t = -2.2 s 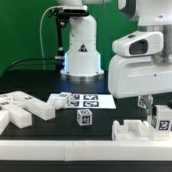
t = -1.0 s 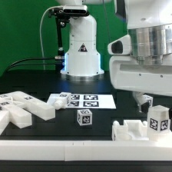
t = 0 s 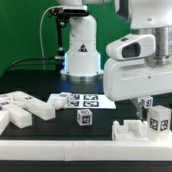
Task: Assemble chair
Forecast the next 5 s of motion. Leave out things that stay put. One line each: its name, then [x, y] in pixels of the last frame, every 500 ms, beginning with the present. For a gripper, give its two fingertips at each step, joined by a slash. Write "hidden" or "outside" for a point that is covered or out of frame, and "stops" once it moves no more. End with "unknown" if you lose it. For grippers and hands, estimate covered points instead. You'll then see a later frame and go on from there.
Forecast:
white chair leg with markers: [159, 125] [159, 125] [158, 125] [158, 124] [155, 124] [152, 124] stops
white chair seat: [141, 134] [141, 134] [141, 134] [140, 133] [136, 132] [134, 133] stops
gripper: [147, 117]/[169, 113] [151, 115]/[166, 115] [154, 113]/[165, 116] [158, 113]/[164, 118] [161, 113]/[161, 119] [165, 101]/[169, 112] [168, 87]/outside [166, 87]/outside [142, 84]/[160, 89] [118, 89]/[143, 92] [107, 93]/[133, 94]

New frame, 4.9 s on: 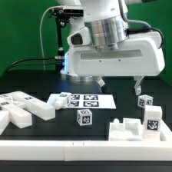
white chair leg with markers: [63, 101] [63, 101] [63, 101] [63, 101] [63, 101] [63, 101] [63, 101] [64, 101] [75, 101] [86, 101] [117, 105]
gripper: [107, 93]/[134, 94] [83, 95]/[107, 96] [76, 94]/[99, 96] [64, 90]/[86, 92] [57, 90]/[79, 92] [55, 92]/[77, 95] [53, 100]/[74, 102] [59, 101]/[68, 102] [78, 98]/[84, 102] [85, 99]/[88, 104] [118, 103]/[114, 107]

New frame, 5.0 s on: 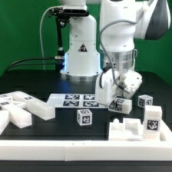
white chair leg with markers: [117, 105] [119, 105] [113, 105] [110, 106] stops
gripper: [118, 103]/[114, 107] [120, 102]/[115, 107] [110, 103]/[103, 107] [115, 99]/[104, 109] [119, 86]/[119, 99] [117, 86]/[131, 96] [120, 87]/[142, 93] [117, 98]/[140, 96] [112, 102]/[131, 96] [107, 102]/[125, 97] [104, 99]/[123, 96]

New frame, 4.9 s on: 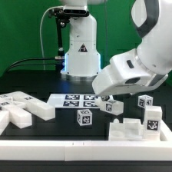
white chair leg with markers: [110, 106] [110, 106] [110, 106] [110, 106] [109, 95] [113, 85] [115, 84] [115, 88] [117, 93] [118, 101] [124, 106]
gripper: [106, 99]/[124, 96] [106, 102]/[124, 98] [106, 105]/[124, 103] [105, 107]/[120, 106] [107, 101]/[116, 100] [106, 85]/[116, 85] [111, 80]/[124, 77] [101, 83]/[114, 82] [101, 82]/[116, 84] [112, 97]/[126, 97] [115, 99]/[129, 99]

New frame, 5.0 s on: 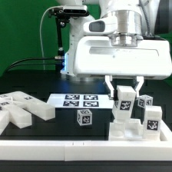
white chair leg with markers: [152, 124] [152, 124] [150, 124] [152, 124] [153, 124] [156, 124] [158, 125] [159, 125] stops
white chair seat: [134, 133] [134, 133] [133, 133] [134, 133] [135, 133] [138, 134] [140, 134] [141, 134] stops
white chair leg with markers: [124, 106] [119, 107] [119, 117] [119, 119] [119, 120] [121, 122] [124, 123] [124, 123] stops
gripper: [115, 99]/[129, 99] [111, 102]/[125, 101] [111, 111]/[125, 111] [112, 113]/[126, 113] [105, 114]/[136, 112] [109, 115]/[141, 109] [112, 117]/[132, 114] [121, 117]/[134, 118] [126, 117]/[136, 121] [106, 113]/[138, 112] [114, 118]/[146, 114]

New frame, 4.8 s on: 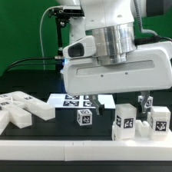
gripper: [105, 115]/[138, 113] [117, 117]/[143, 114] [122, 114]/[136, 116] [128, 114]/[139, 120] [110, 111]/[141, 113] [109, 115]/[142, 112] [118, 115]/[133, 115] [125, 113]/[135, 117] [125, 112]/[138, 118] [110, 113]/[140, 117] [109, 117]/[142, 114]

